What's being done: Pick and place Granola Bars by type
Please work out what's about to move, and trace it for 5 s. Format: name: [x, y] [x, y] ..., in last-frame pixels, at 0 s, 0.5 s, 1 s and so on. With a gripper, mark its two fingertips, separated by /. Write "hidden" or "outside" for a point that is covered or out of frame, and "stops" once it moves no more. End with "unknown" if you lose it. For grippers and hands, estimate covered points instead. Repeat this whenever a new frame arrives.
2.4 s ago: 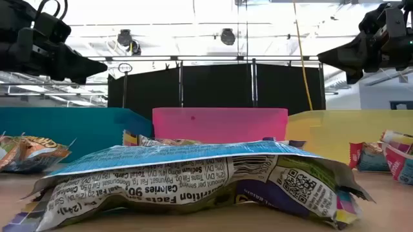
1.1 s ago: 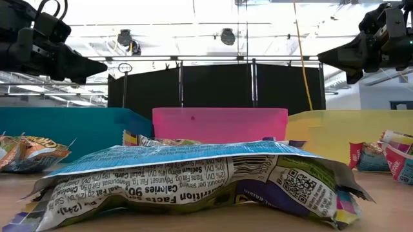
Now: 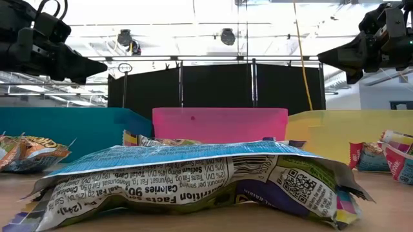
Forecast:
robot's left gripper: [108, 69]/[107, 68] [108, 69]/[107, 68] [108, 69]/[107, 68] [109, 60]/[108, 59] [109, 65]/[108, 63] [98, 49]/[96, 48] [75, 56]/[74, 54] outside outside outside outside

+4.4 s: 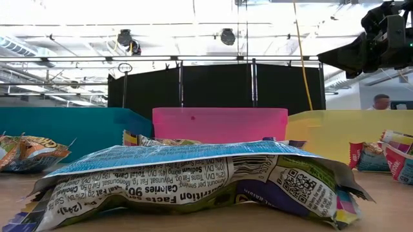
robot's left gripper: outside outside outside outside outside [37, 35]/[32, 32] [75, 113]/[73, 114] [67, 141]/[65, 142] [75, 128]/[60, 130] [106, 22]/[102, 19] [99, 51]/[99, 51]

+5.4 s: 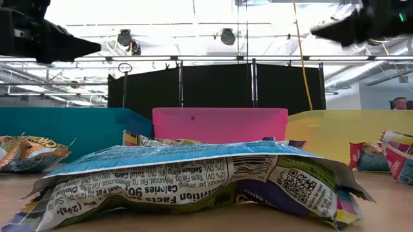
blue and red granola bar: [405, 161] [405, 161] [405, 161] [405, 161] [405, 161] [392, 130] [370, 79] [348, 28] hidden hidden hidden
robot's left gripper: [101, 45]/[100, 45] [102, 36]/[101, 36] [102, 36]/[101, 36] [103, 37]/[101, 36] [103, 39]/[100, 38] stops
robot's right gripper: [312, 33]/[312, 33] [257, 8]/[257, 8] outside outside/[378, 73] outside/[405, 132] outside outside [310, 33]/[305, 36] [302, 110]/[299, 109] [310, 148]/[307, 146] [312, 141]/[305, 137]

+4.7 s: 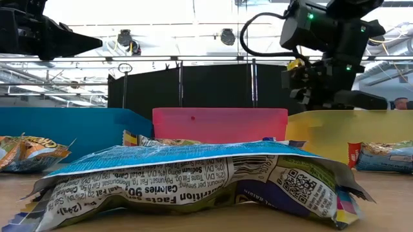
robot's left gripper: [103, 41]/[100, 40] [103, 41]/[100, 41] [104, 49]/[102, 48] [104, 52]/[102, 52] [103, 49]/[101, 49] outside outside outside outside outside outside
robot's right gripper: [314, 150]/[310, 148] [308, 115]/[301, 113] [312, 24]/[311, 27] [322, 43]/[321, 43] [323, 55]/[323, 55] [321, 60]/[321, 60] stops

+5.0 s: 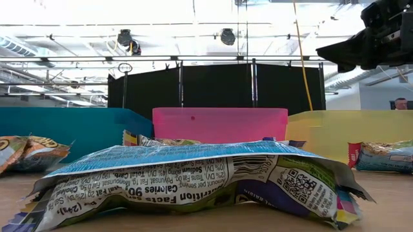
blue and orange granola bar: hidden [6, 17] [97, 103] hidden hidden hidden hidden hidden hidden hidden hidden
robot's left gripper: outside outside [81, 116]/[79, 117] [65, 153]/[63, 154] [78, 131]/[67, 133] [116, 51]/[108, 49] [97, 4]/[96, 4] [97, 39]/[97, 39] [105, 61]/[104, 61] [106, 66]/[104, 66] [105, 66]/[104, 66]
robot's right gripper: [322, 63]/[322, 63] [322, 63]/[322, 63] [322, 64]/[322, 64] [322, 64]/[322, 64] [322, 66]/[322, 66] [322, 66]/[322, 66] [322, 66]/[322, 66] [322, 66]/[322, 66] [311, 33]/[311, 33] [264, 22]/[264, 22] [296, 33]/[296, 33]

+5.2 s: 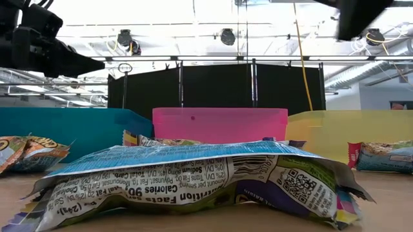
robot's left gripper: [106, 66]/[104, 66] [105, 70]/[103, 69] [105, 70]/[103, 70] [105, 72]/[103, 71] [104, 74]/[103, 74] [103, 78]/[102, 78] stops
robot's right gripper: [352, 42]/[349, 44] outside outside outside outside outside outside outside [354, 74]/[351, 75] [387, 151]/[383, 151] [374, 135]/[361, 135]

